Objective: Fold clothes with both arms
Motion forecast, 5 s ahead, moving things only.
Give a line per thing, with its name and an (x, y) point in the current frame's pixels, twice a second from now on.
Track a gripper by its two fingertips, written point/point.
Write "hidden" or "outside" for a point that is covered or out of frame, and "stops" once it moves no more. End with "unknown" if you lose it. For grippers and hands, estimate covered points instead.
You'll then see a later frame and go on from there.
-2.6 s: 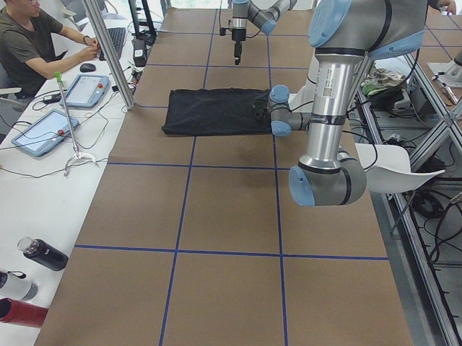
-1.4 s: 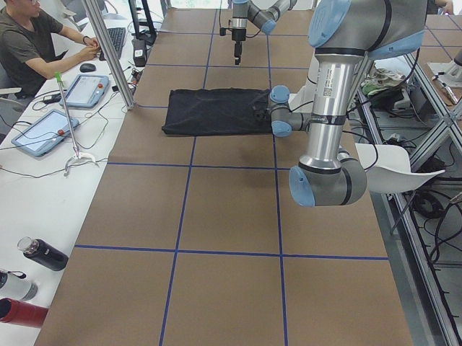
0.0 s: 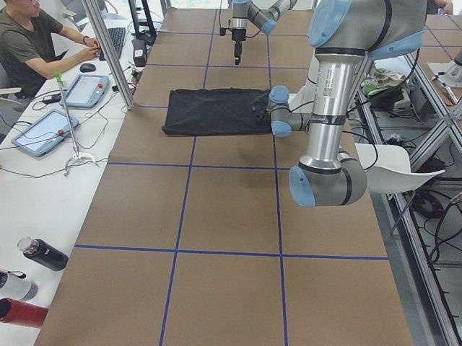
robot's left gripper: (272, 130)/(269, 123) (272, 130)/(269, 124) (270, 125)/(270, 124) (270, 118)/(270, 118) (270, 115)/(270, 115) stops
robot's right gripper: (238, 65)/(239, 62) (238, 65)/(239, 62) (238, 65)/(239, 62) (241, 69)/(244, 66) (252, 84)/(256, 78) (262, 92)/(265, 85) (264, 96)/(267, 88) stops

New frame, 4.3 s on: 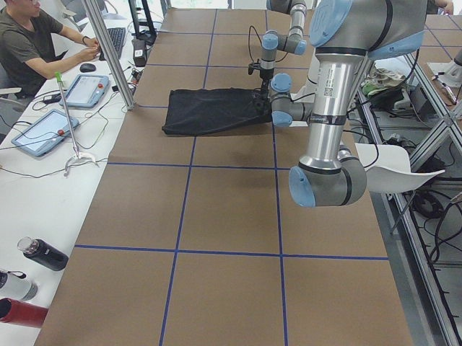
black garment: (217, 110) (217, 110) (217, 110) (217, 110) (217, 110) (217, 110) (219, 110) (222, 109) (229, 108) (237, 106) (236, 107)
robot's left gripper: (271, 113)/(270, 113) (271, 113)/(270, 112) (271, 112)/(270, 112) (271, 112)/(270, 112) (271, 113)/(270, 112) (271, 112)/(271, 112) (271, 111)/(271, 110) (272, 108)/(272, 108) (281, 107)/(281, 107) (295, 103)/(295, 103) (297, 102)/(297, 102)
robot's right gripper: (264, 99)/(267, 91) (263, 98)/(266, 90) (263, 98)/(266, 90) (264, 98)/(266, 90) (264, 98)/(266, 93) (265, 96)/(265, 95) (264, 94)/(264, 93) (270, 87)/(270, 87) (277, 81)/(277, 81) (286, 79)/(286, 79) (284, 77)/(284, 77)

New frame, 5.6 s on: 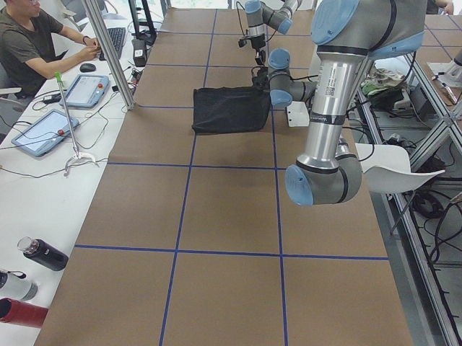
black garment: (232, 107) (227, 108) (223, 108) (221, 108) (219, 108) (218, 108) stops
robot's left gripper: (275, 94)/(275, 94) (253, 91)/(253, 91) (228, 98)/(228, 98) (213, 107)/(213, 107) (210, 108)/(210, 107) (205, 111)/(205, 110) (200, 113)/(200, 113) (196, 117)/(196, 116) (196, 122)/(193, 112) (190, 125)/(185, 109) (190, 127)/(185, 111)
robot's right gripper: (265, 71)/(265, 71) (246, 67)/(246, 67) (230, 69)/(231, 68) (217, 74)/(218, 74) (212, 77)/(212, 77) (210, 79)/(210, 79) (209, 80)/(209, 80) (207, 81)/(207, 81) (200, 78)/(204, 76) (198, 77)/(205, 74) (203, 81)/(210, 77)

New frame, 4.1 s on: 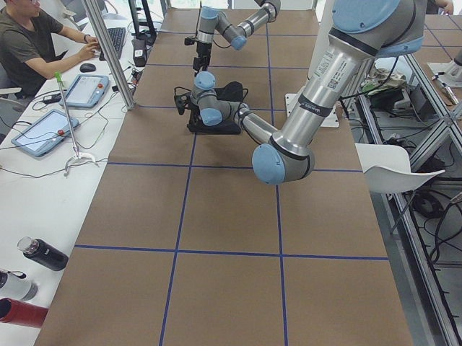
robot's right gripper: (198, 77)/(204, 74) (200, 78)/(207, 75) (205, 82)/(211, 78) (209, 84)/(213, 79) (213, 87)/(215, 81) (217, 90)/(217, 84) (218, 92)/(218, 88) (216, 89)/(216, 89) (210, 83)/(210, 83) (207, 80)/(207, 80) (200, 71)/(200, 68)

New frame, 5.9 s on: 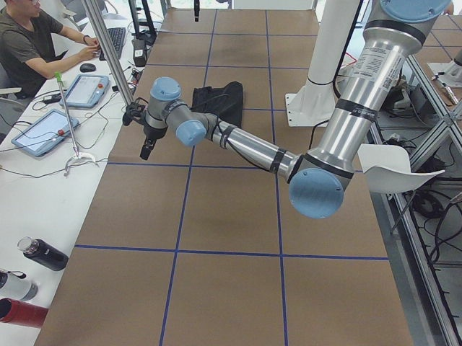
robot's left gripper: (145, 158)/(154, 141) (143, 193)/(154, 174) (146, 216)/(159, 196) (158, 241)/(172, 221) (180, 244)/(193, 222) (197, 245)/(207, 222) (199, 248)/(208, 224) (198, 249)/(208, 225) (198, 249)/(208, 225) (201, 241)/(206, 217) (201, 239)/(205, 214)
robot's right gripper: (198, 21)/(198, 15) (213, 4)/outside (220, 2)/outside (225, 2)/outside (227, 4)/outside (229, 5)/outside (231, 6)/(231, 0) stops

